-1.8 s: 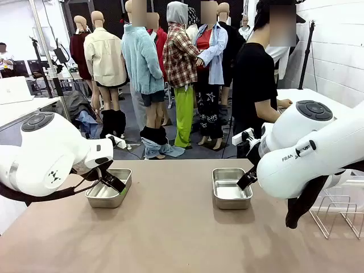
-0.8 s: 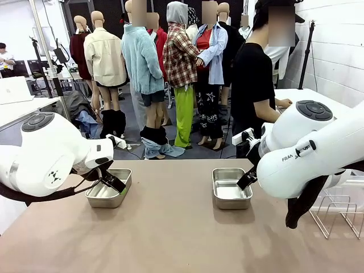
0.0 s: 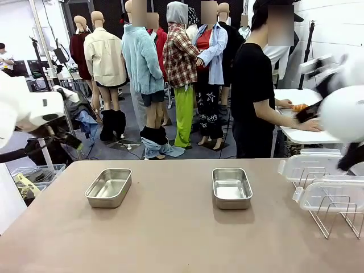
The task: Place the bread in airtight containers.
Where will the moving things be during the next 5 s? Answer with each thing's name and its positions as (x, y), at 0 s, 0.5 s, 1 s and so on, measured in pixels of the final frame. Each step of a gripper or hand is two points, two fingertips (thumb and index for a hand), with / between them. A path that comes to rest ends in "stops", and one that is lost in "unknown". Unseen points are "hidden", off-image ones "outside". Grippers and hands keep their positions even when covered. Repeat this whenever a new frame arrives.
perforated metal tray: (308, 117) (308, 117) (299, 112) (291, 109) (268, 115) (237, 122) (209, 129) (201, 137) (192, 140) (188, 144) (196, 143)
metal tongs: (311, 119) (311, 119) (296, 114) (280, 110) (249, 115) (214, 120) (185, 125) (175, 130) (165, 133) (161, 138) (168, 137)
golden croissant: hidden (305, 113) (297, 109) (289, 107) (265, 113) (232, 120) (205, 128) (197, 134) (188, 137) (184, 142) (191, 141)
golden croissant: (299, 108) (299, 108) (298, 104) (296, 102) (279, 109) (254, 119) (233, 128) (228, 134) (220, 138) (216, 141) (223, 140)
hand on the left: (317, 121)/(323, 128) (316, 120)/(321, 126) (295, 116)/(296, 122) (273, 113)/(270, 120) (237, 114)/(233, 121) (203, 118)/(199, 123) (174, 123)/(169, 126) (164, 129)/(159, 131) (154, 133)/(148, 135) (148, 138)/(142, 142) (155, 138)/(149, 141)
hand on the right: (292, 103)/(291, 106) (288, 103)/(289, 107) (290, 99)/(292, 100) (292, 97)/(296, 97) (283, 104)/(287, 105) (262, 116)/(267, 117) (246, 127)/(251, 129) (243, 134)/(249, 136) (236, 137)/(242, 139) (232, 139)/(238, 140) (238, 137)/(244, 140)
robot's left gripper: (80, 148)/(60, 136) (59, 159)/(40, 148) stops
robot's right gripper: (327, 111)/(300, 122) outside outside stops

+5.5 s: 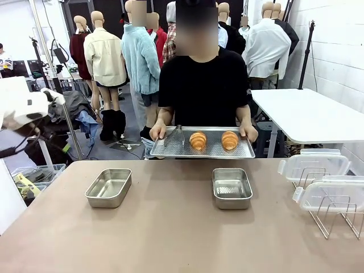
metal tongs: (176, 135) (179, 134) (179, 134) (179, 133) (179, 132) (179, 132) (179, 132) (178, 131) (178, 130) (178, 130) (175, 120)
hand on the left: (162, 137)/(156, 140) (164, 135)/(159, 138) (164, 134)/(159, 137) (164, 134)/(158, 137) (164, 133)/(158, 136) (165, 133)/(159, 136) (169, 130)/(162, 134) (178, 122)/(168, 127) (183, 123)/(171, 126) (185, 126)/(172, 129) (183, 121)/(173, 125)
robot's left gripper: (66, 149)/(47, 139) (77, 138)/(59, 128) (89, 152)/(72, 145) (91, 153)/(74, 147) (101, 167)/(83, 165) (106, 176)/(89, 174) (108, 180)/(90, 178) (106, 183)/(94, 181) (101, 183)/(98, 182) stops
robot's right gripper: outside (313, 109)/(287, 116) (293, 146)/(268, 150) (290, 145)/(265, 149) (263, 171)/(240, 174) (255, 183)/(234, 185) (257, 188)/(235, 191) (256, 193)/(240, 195) (250, 195)/(245, 196) (249, 195)/(249, 195) (250, 194)/(249, 194)

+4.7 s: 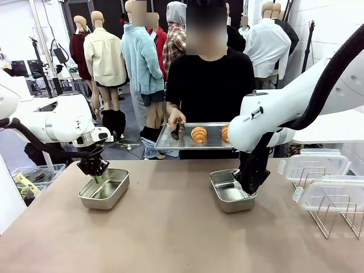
stainless steel container: (104, 189) (105, 191) (105, 189) (107, 167) (109, 159) stops
stainless steel container: (233, 191) (233, 191) (233, 191) (238, 163) (240, 152) stops
metal tongs: (177, 129) (173, 114) (173, 115) (173, 117) (177, 120) (182, 123) (187, 126) (159, 132) (132, 138) (119, 141) (121, 133)
golden croissant: (199, 134) (199, 134) (200, 134) (200, 135) (198, 135) (196, 135) (193, 135) (160, 144) (128, 153) (114, 160) (114, 160)
hand on the left: (184, 123)/(173, 127) (182, 120)/(173, 123) (183, 121)/(173, 123) (182, 121)/(172, 123) (183, 122)/(173, 124) (186, 121)/(176, 126) (189, 121)/(180, 127) (166, 126)/(153, 129) (142, 130)/(127, 131) (133, 133)/(117, 135) (133, 123)/(115, 128)
robot's left gripper: (99, 182)/(99, 182) (100, 184)/(99, 184) (99, 182)/(98, 182) (99, 160)/(98, 160) (100, 157)/(99, 157) stops
robot's right gripper: (250, 194)/(249, 195) (250, 194)/(249, 194) (249, 193)/(248, 193) (253, 163)/(252, 163) stops

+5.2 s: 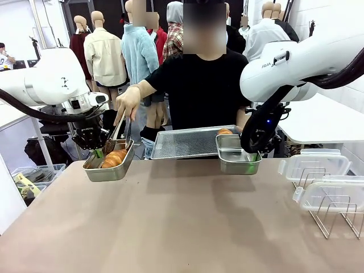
stainless steel container: (109, 160) (109, 160) (109, 160) (109, 160) (111, 168) (115, 177) (118, 185) (122, 188) stops
perforated metal tray: (201, 142) (198, 144) (195, 146) (190, 146) (196, 144) (204, 141) (211, 139) stops
metal tongs: (121, 130) (145, 127) (158, 126) (155, 129) (165, 129) (177, 128) (187, 128) (188, 128) (188, 129) (186, 129) (185, 126)
golden croissant: (114, 159) (115, 159) (115, 159) (115, 159) (117, 167) (120, 176) (123, 184) (127, 187) stops
golden croissant: (225, 137) (222, 139) (219, 140) (215, 141) (221, 139) (228, 137) (234, 135) stops
hand on the left: (133, 119)/(115, 125) (153, 121)/(140, 128) (163, 123)/(154, 132) (158, 126)/(150, 135) (166, 125)/(158, 133) (177, 123)/(170, 131) (187, 122)/(180, 129) (189, 122)/(181, 129) (189, 122)/(181, 129) (188, 122)/(180, 130) (190, 122)/(184, 129)
hand on the right: (240, 131)/(247, 136) (236, 132)/(243, 136) (232, 133)/(238, 137) (228, 133)/(234, 137) outside outside outside outside outside outside outside
robot's left gripper: (101, 157)/(99, 157) (101, 157)/(99, 157) (101, 157)/(99, 157) (101, 157)/(99, 157) (101, 157)/(99, 157) (102, 168)/(101, 168) (110, 184)/(109, 184) (115, 185)/(114, 185) (113, 185)/(112, 185) (117, 184)/(106, 184) (116, 175)/(95, 175)

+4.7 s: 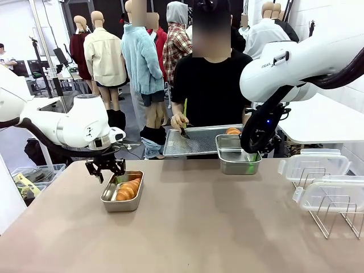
perforated metal tray: (210, 140) (211, 139) (212, 141) (211, 142) (212, 142) (213, 143) (215, 143) (217, 143) (216, 142) (209, 144) (199, 145)
metal tongs: (185, 129) (184, 124) (204, 125) (220, 126) (222, 126) (220, 126) (220, 128) (222, 134) (218, 123) (196, 128) (183, 132)
golden croissant: (233, 136) (234, 135) (234, 135) (234, 134) (231, 134) (229, 135) (227, 139) (232, 149) (233, 154) stops
hand on the left: (188, 122)/(180, 130) (191, 122)/(186, 129) (205, 119)/(200, 131) (218, 120)/(212, 129) (219, 120)/(212, 127) (218, 119)/(208, 126) (217, 120)/(206, 126) (220, 127)/(208, 129) (210, 115)/(200, 118) (190, 124)/(183, 130) (177, 129)/(171, 136)
hand on the right: outside outside outside outside outside outside outside outside outside (243, 133)/(249, 137) (235, 133)/(241, 137)
robot's left gripper: (119, 183)/(104, 182) (109, 169)/(87, 169) (77, 161)/(53, 161) (64, 162)/(40, 165) stops

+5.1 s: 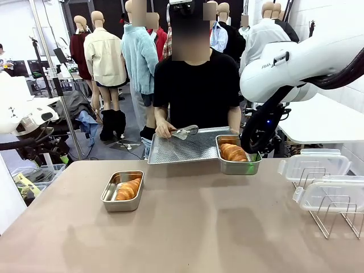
stainless steel container: (238, 154) (238, 154) (238, 157) (234, 171) (230, 184) stops
perforated metal tray: (197, 146) (196, 145) (198, 143) (204, 139) (205, 140) (200, 141) (195, 141) (195, 141) (211, 138) (251, 122) (276, 116)
metal tongs: (181, 132) (183, 132) (186, 132) (195, 132) (195, 134) (192, 135) (188, 135) (188, 135) (200, 135) (238, 119) hidden
golden croissant: (233, 154) (233, 154) (233, 156) (230, 169) (228, 183) stops
hand on the left: (175, 130)/(169, 137) (176, 129)/(171, 137) (179, 129)/(174, 136) (187, 126)/(182, 134) (182, 126)/(175, 133) (168, 132)/(163, 136) (155, 138)/(150, 140) (155, 138)/(150, 140) (170, 140)/(166, 144) (216, 127)/(212, 133) (251, 121)/(248, 127)
hand on the right: (233, 133)/(239, 136) (234, 132)/(240, 136) (236, 132)/(242, 136) (243, 133)/(249, 136) outside outside outside outside (238, 121)/(244, 125) outside outside
robot's right gripper: (255, 162)/(254, 162) (255, 162)/(254, 162) (255, 162)/(254, 162) (250, 176)/(249, 176) (246, 189)/(245, 189) (246, 189)/(245, 189) (249, 189)/(242, 189) (256, 174)/(235, 174) (271, 160)/(246, 164) (290, 163)/(263, 167) (286, 162)/(259, 166)

